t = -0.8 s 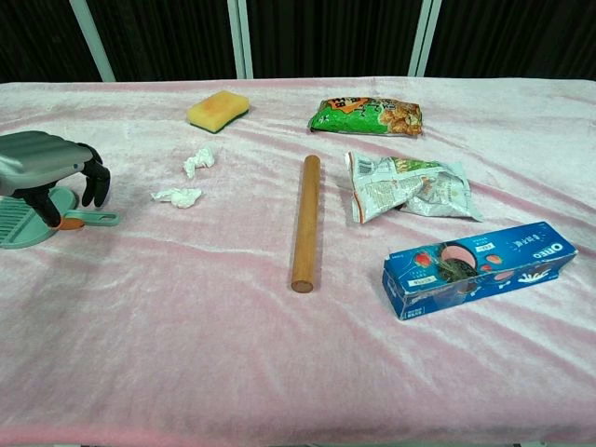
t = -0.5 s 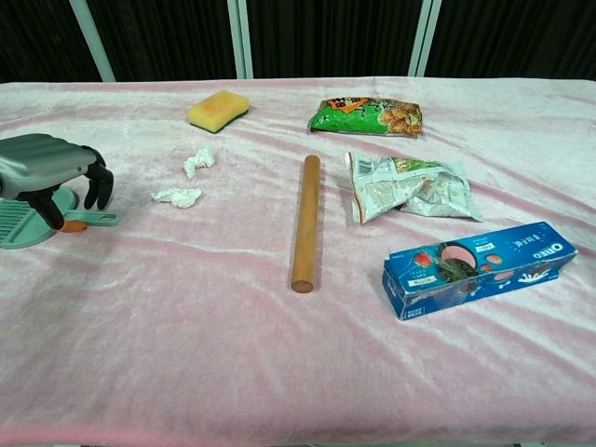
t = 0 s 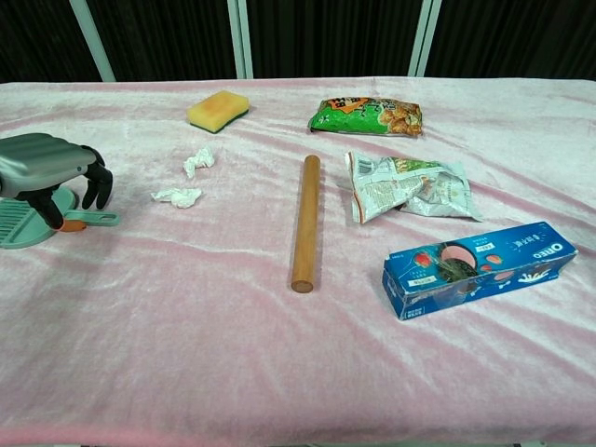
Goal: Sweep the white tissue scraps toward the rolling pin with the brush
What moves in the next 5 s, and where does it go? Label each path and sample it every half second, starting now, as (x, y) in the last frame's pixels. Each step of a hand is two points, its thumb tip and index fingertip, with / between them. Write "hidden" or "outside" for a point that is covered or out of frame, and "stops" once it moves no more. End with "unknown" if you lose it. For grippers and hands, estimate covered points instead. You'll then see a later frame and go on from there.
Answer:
teal hand brush: (28, 218) (30, 219) (30, 210) (50, 180) (100, 138) (166, 128) (207, 146) (273, 119) (266, 88) (232, 116) (233, 153)
small crumpled white tissue: (198, 162) (198, 162) (198, 162) (198, 162) (198, 162) (198, 162) hidden (270, 173) stops
larger crumpled white tissue: (179, 197) (179, 197) (179, 197) (179, 197) (179, 197) (179, 197) (188, 199) (221, 210) (240, 218) stops
five-fingered robot hand: (86, 225)/(100, 208) (87, 227)/(101, 211) (86, 216)/(99, 201) (96, 171)/(105, 153) (135, 117)/(140, 96) (197, 103)/(201, 86) (238, 123)/(242, 105) (299, 82)/(296, 58) (291, 37)/(284, 10) (260, 72)/(257, 50) (265, 121)/(267, 102)

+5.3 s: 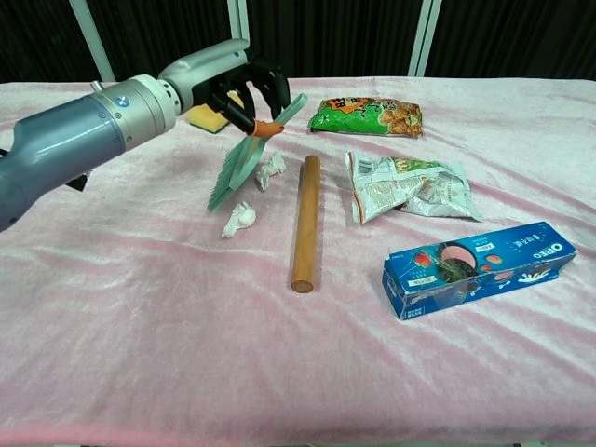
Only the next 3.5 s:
teal hand brush: (247, 156) (289, 162) (320, 127) (287, 96) (183, 148) (126, 190) (109, 201) (112, 208)
small crumpled white tissue: (270, 171) hidden (294, 175) stops
larger crumpled white tissue: (239, 219) (250, 223) (284, 234) stops
five-fingered robot hand: (283, 128)/(285, 107) (322, 134)/(323, 115) (346, 81)/(342, 59) (316, 51)/(313, 25) (230, 132)/(238, 112) (180, 186)/(189, 170) (167, 200)/(185, 176) (170, 205)/(202, 167)

